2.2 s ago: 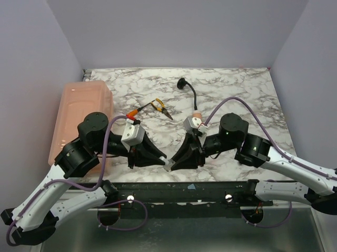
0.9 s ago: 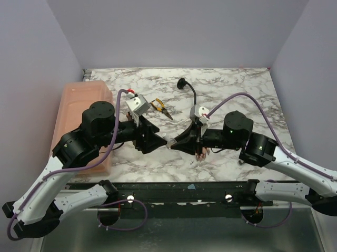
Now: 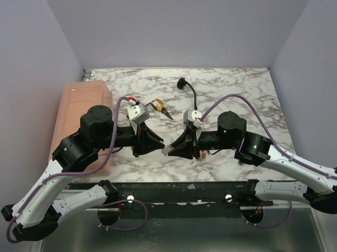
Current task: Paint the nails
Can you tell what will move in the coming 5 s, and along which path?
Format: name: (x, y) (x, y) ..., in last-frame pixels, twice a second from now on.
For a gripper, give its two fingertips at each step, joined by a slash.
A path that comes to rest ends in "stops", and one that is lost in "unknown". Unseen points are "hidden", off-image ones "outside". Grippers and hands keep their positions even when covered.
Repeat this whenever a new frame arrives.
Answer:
clear nail polish bottle with white cap: (166, 149) (167, 161) (168, 156) (169, 146) (169, 137) (169, 136) (169, 135) (167, 136) (166, 138) (165, 139) (166, 143)
robot's left gripper: (164, 143)/(165, 145) (165, 157)/(164, 160) (158, 150)/(157, 170) (157, 136)/(163, 148) (159, 136)/(166, 146) (154, 136)/(162, 146) (150, 129)/(159, 139) (156, 122)/(164, 127) (157, 128)/(165, 134) (164, 133)/(166, 135) (166, 138)/(167, 141)
robot's right gripper: (168, 150)/(168, 146) (170, 166)/(169, 161) (171, 166)/(170, 162) (170, 145)/(171, 141) (172, 141)/(173, 137) (173, 141)/(175, 137) (171, 140)/(173, 137) (170, 142)/(171, 139) (167, 141)/(169, 137) (166, 141)/(167, 137) (167, 146)/(168, 141)

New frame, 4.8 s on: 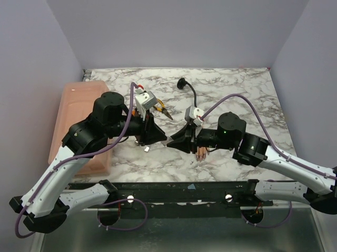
clear nail polish bottle with white cap: (166, 141) (166, 146) (168, 146) (169, 145) (170, 146) (171, 148) (168, 149) (166, 149) (169, 145) (166, 139) (160, 136)
robot's left gripper: (165, 135)/(167, 137) (167, 139)/(168, 145) (162, 137)/(164, 158) (162, 140)/(164, 160) (161, 143)/(162, 164) (161, 143)/(163, 164) (167, 145)/(167, 158) (168, 151)/(168, 156) (171, 146)/(171, 150) (167, 138)/(169, 141) (158, 139)/(161, 140)
robot's right gripper: (167, 143)/(168, 139) (168, 148)/(168, 144) (169, 149)/(169, 144) (171, 149)/(172, 145) (173, 151)/(174, 147) (174, 152)/(174, 148) (169, 155)/(169, 151) (168, 155)/(168, 151) (173, 154)/(174, 144) (184, 149)/(191, 130) (184, 139)/(196, 125)

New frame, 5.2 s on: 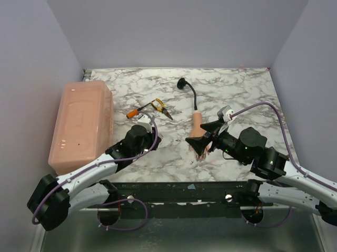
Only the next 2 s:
robot's left gripper: (157, 137)/(160, 138) (161, 136)/(164, 137) (162, 136)/(166, 136) (160, 136)/(169, 138) (154, 129)/(172, 131)

